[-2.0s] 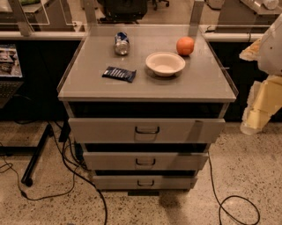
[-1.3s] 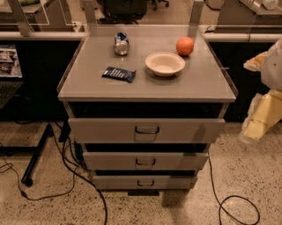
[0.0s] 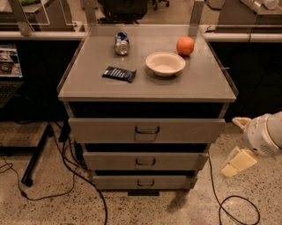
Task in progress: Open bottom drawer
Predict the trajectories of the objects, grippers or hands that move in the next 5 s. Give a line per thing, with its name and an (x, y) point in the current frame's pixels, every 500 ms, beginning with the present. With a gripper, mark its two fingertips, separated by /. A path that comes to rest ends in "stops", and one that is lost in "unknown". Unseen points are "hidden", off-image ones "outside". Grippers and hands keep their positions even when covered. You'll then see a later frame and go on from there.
robot gripper with yellow fingers: (233, 120)/(225, 174) (232, 138)/(217, 188) (231, 156)/(209, 202) (225, 165)/(206, 202) (220, 173)/(203, 202) (214, 181)/(203, 199) (208, 187)/(207, 190) (204, 188)/(204, 191) (193, 194)/(192, 197) (185, 198)/(184, 201) (179, 200)/(178, 203)

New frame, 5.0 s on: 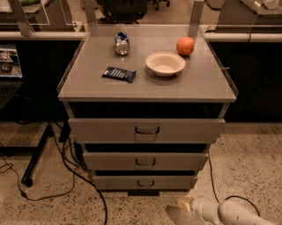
robot gripper with yellow fingers: (179, 200)/(178, 203) (178, 194)/(177, 197) (179, 192)/(178, 195) (177, 185)/(176, 188) (176, 179)/(175, 181) (176, 178)/(174, 180) (177, 174)/(176, 176) (177, 173)/(176, 175) (176, 173)/(175, 175) (178, 174)/(177, 177) (179, 175)/(178, 178)

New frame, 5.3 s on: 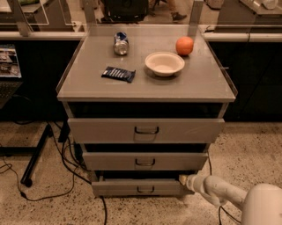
gray drawer with black handle: (145, 186) (145, 188) (145, 189) (145, 189) (145, 190) (146, 194) (146, 196) (146, 200) (146, 202) stops
robot gripper with yellow fingers: (180, 176)/(179, 179) (184, 180)/(183, 183) (184, 182)/(183, 185) (182, 182)/(182, 186) (181, 184)/(180, 187) (181, 188)/(181, 191) (183, 196)/(182, 199) (185, 204)/(185, 207) (187, 210)/(186, 213) (185, 211)/(185, 214) (185, 214)/(185, 217)

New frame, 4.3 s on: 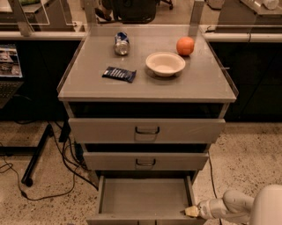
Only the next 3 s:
robot gripper with yellow fingers: (185, 210)/(185, 213) (185, 213)/(185, 216) (185, 212)/(185, 216) (186, 208)/(186, 211) (186, 206)/(186, 210) (185, 207)/(184, 211) (180, 209)/(178, 213)

